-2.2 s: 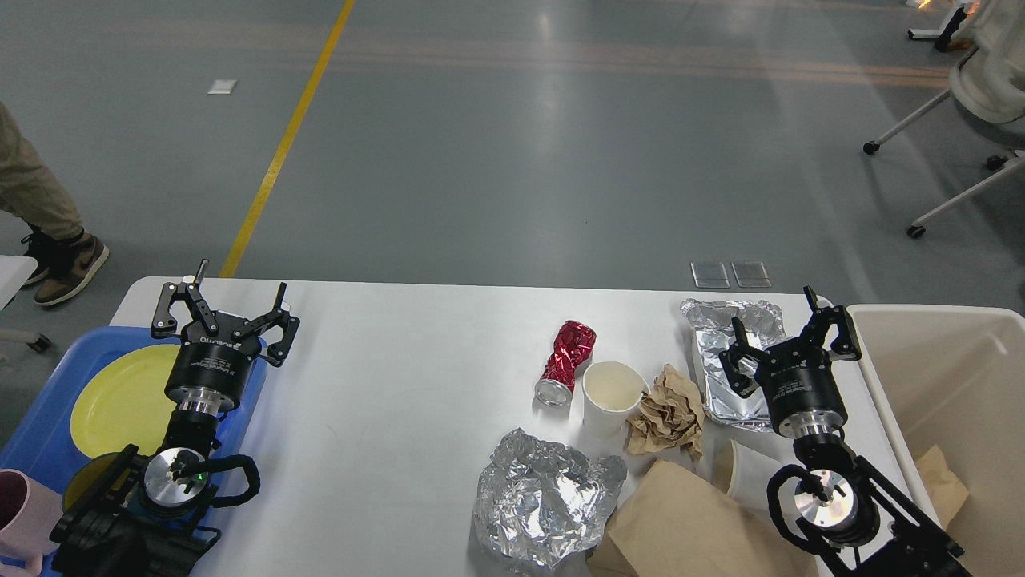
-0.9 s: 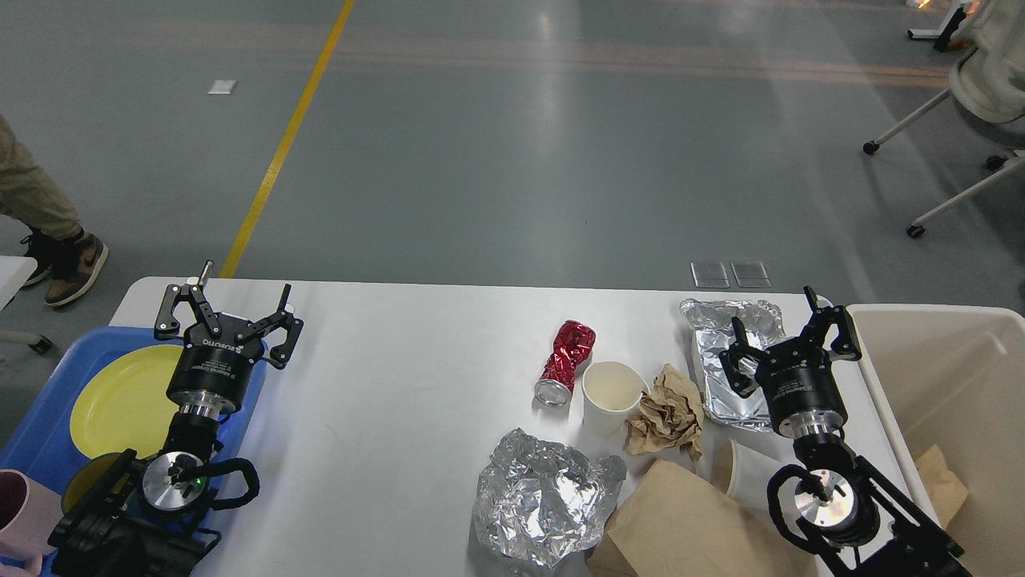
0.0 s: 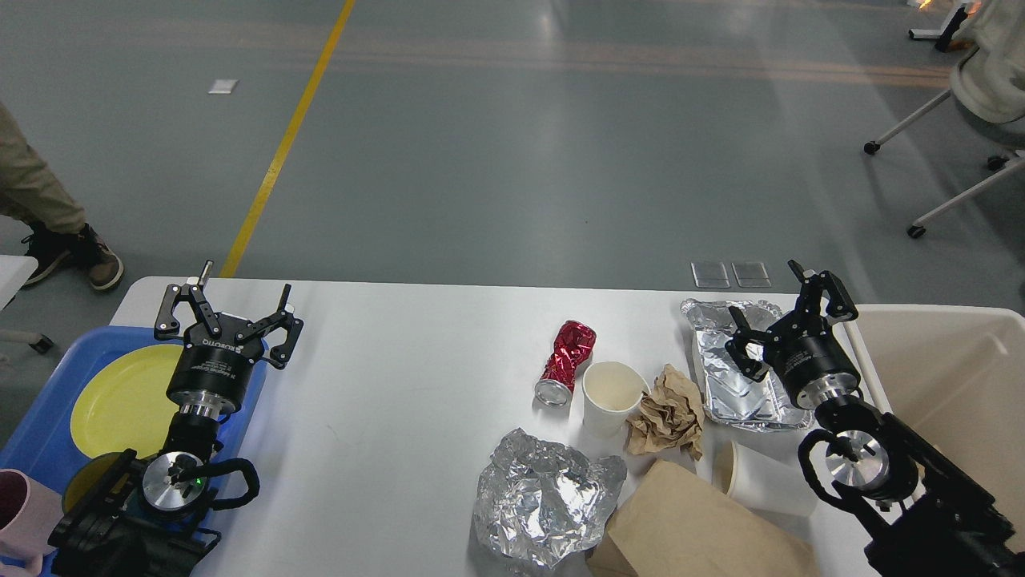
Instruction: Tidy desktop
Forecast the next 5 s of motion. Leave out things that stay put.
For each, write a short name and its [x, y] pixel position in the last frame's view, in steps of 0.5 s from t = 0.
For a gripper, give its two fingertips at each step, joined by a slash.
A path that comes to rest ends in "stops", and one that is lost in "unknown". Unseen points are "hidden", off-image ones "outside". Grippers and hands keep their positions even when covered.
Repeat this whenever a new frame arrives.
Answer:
robot's right gripper: [783, 260]/[730, 302] [774, 254]/[721, 296] [811, 224]/[764, 275] [740, 255]/[772, 305] [727, 316]/[809, 327] [730, 384]/[823, 394] [635, 498]/[713, 508] outside/[721, 555] outside/[678, 564] outside outside

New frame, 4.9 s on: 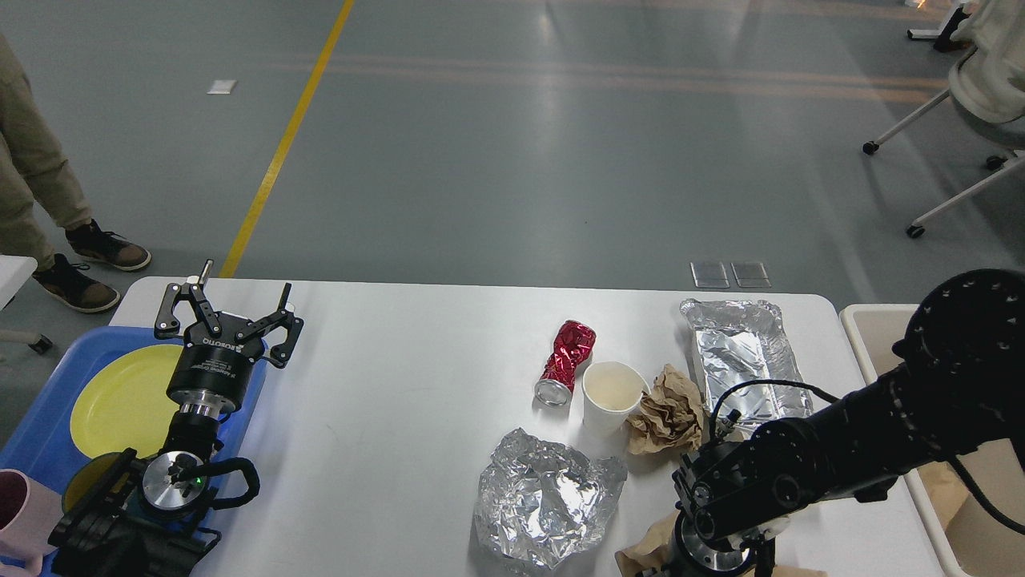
brown paper bag: [711, 553] [715, 539] [732, 513] [834, 455] [935, 406] [983, 435] [979, 465] [976, 483] [968, 486] [963, 505] [966, 515]
robot's right gripper: outside outside [690, 507]/[690, 507] [796, 381]/[796, 381] [942, 337]/[942, 337] outside [991, 461]/[991, 461] [954, 491]/[966, 499] [944, 463]/[1011, 506] [949, 441]/[1018, 484] [862, 334]/[948, 355]

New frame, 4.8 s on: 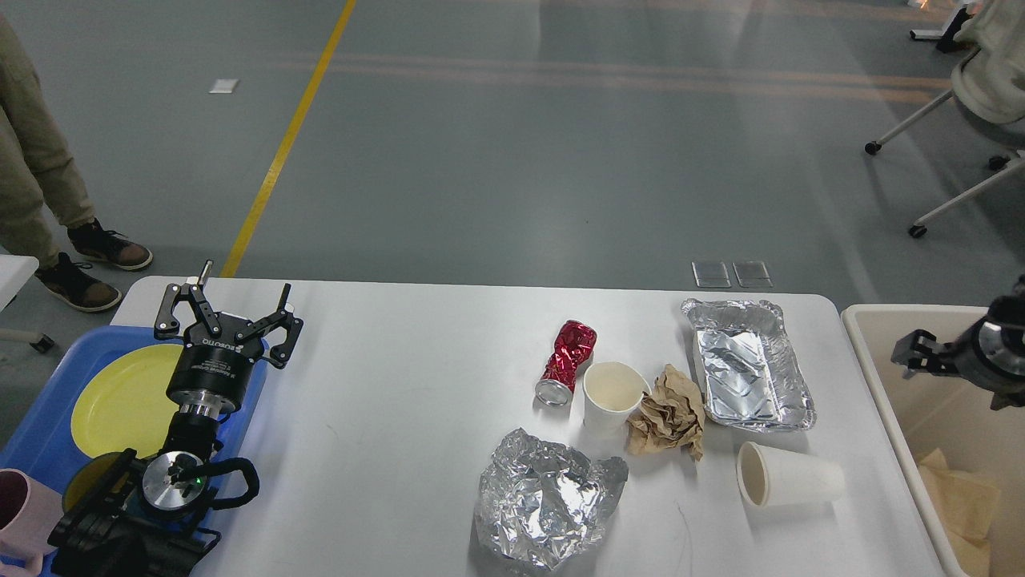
rectangular foil tray: [748, 365] [748, 365] [748, 365] [748, 365] [748, 365] [748, 365] [748, 365] [746, 365] [753, 362] [766, 356] [808, 329]
robot's right gripper: [913, 377]/[993, 405] [804, 328]/[899, 341] [721, 364]/[820, 362] [720, 330]/[782, 360] [784, 348]/[835, 383] [758, 335]/[810, 345] [767, 360]/[819, 362] [763, 381]/[804, 385] [794, 384]/[794, 384] [794, 396]/[794, 396] [828, 352]/[828, 352]

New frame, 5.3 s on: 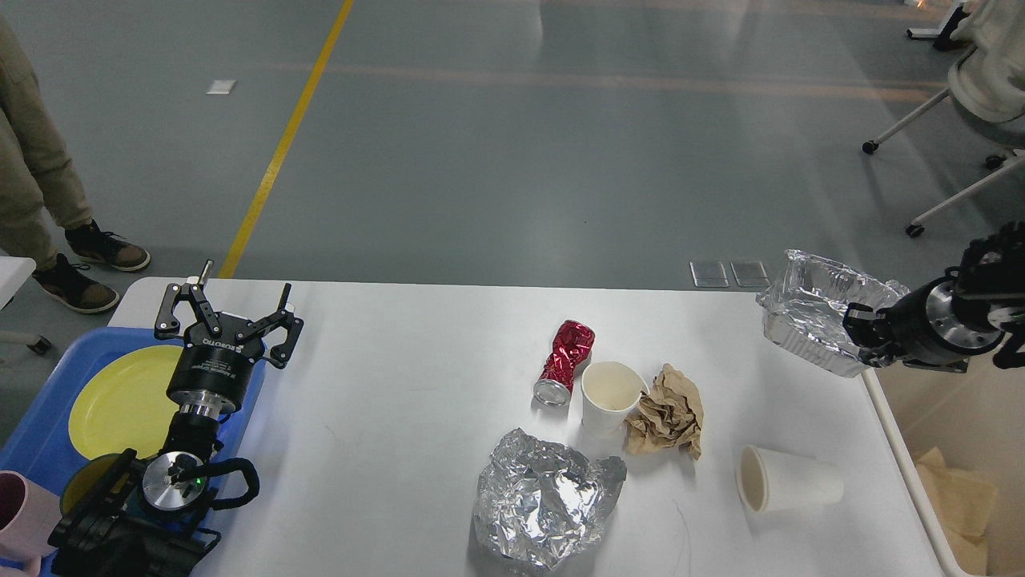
rectangular foil tray: [831, 314] [913, 333] [994, 364] [1010, 436] [986, 466] [980, 499] [974, 506] stops
robot's right gripper: [866, 354]/[866, 354] [945, 380]/[945, 380] outside outside outside [1015, 500]/outside [1004, 458]/outside [903, 380]/[983, 410] [810, 344]/[908, 355] [744, 364]/[847, 374] [625, 440]/[705, 465]

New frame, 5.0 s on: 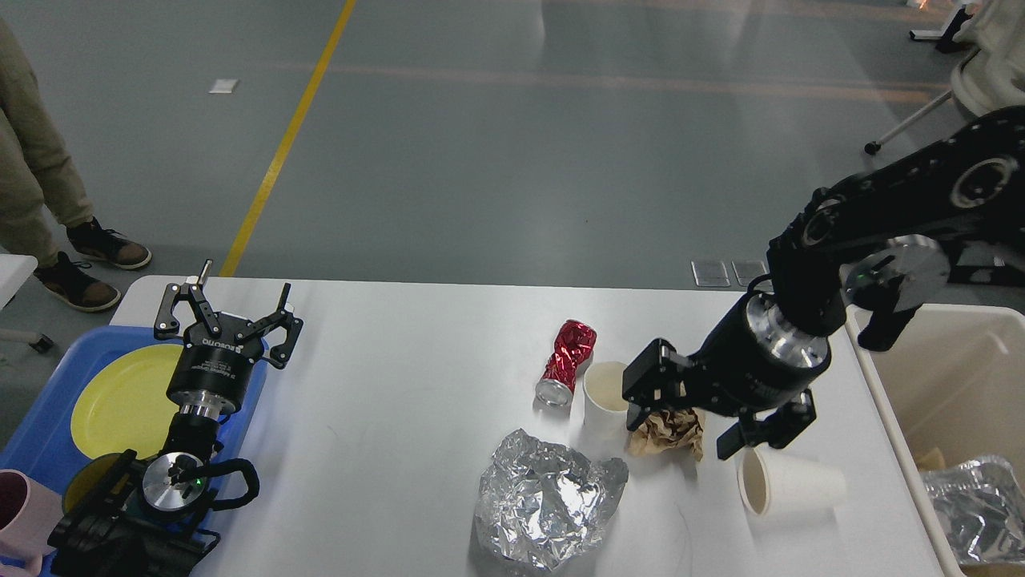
crumpled foil sheet: [548, 500] [548, 500] [548, 500] [550, 501] [551, 491] [556, 469] [648, 406] [760, 333] [927, 331] [999, 398] [976, 461]
robot's right gripper: [626, 436]/[707, 460] [605, 479]/[671, 514] [574, 503]/[623, 535] [591, 538]/[591, 538] [587, 540]/[587, 540] [611, 501]/[611, 501] [744, 382]/[744, 382] [820, 348]/[820, 348] outside outside outside

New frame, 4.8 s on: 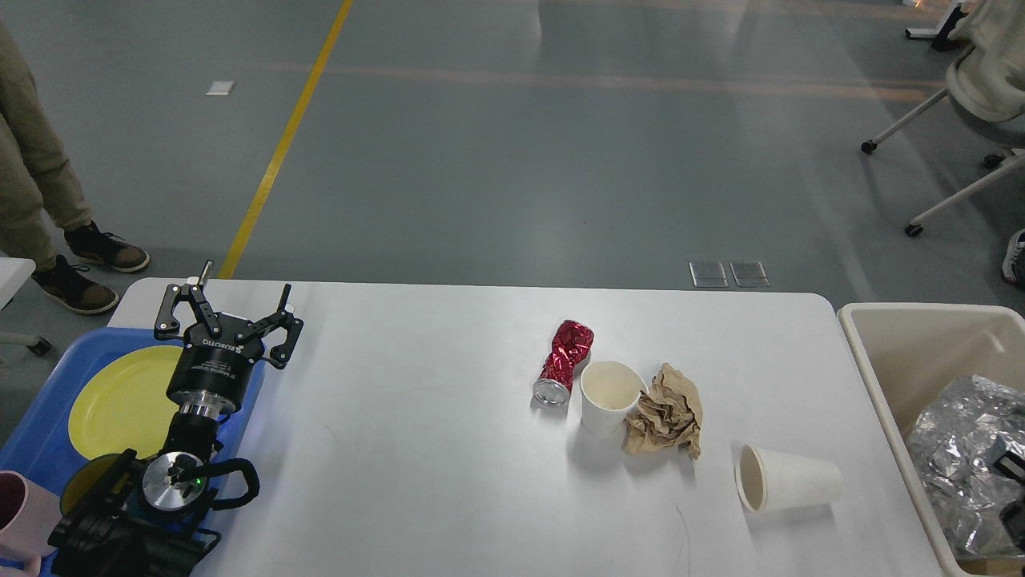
crumpled foil sheet: [977, 454] [974, 476] [969, 503] stops
robot's right gripper: outside [1022, 517]/outside [994, 491]/outside [998, 422]/outside [866, 360]/[950, 382] [774, 361]/[869, 376] [745, 340]/[838, 354] [762, 388]/[842, 421] [775, 406]/[812, 474] [778, 442]/[805, 508] [767, 459]/[788, 518]

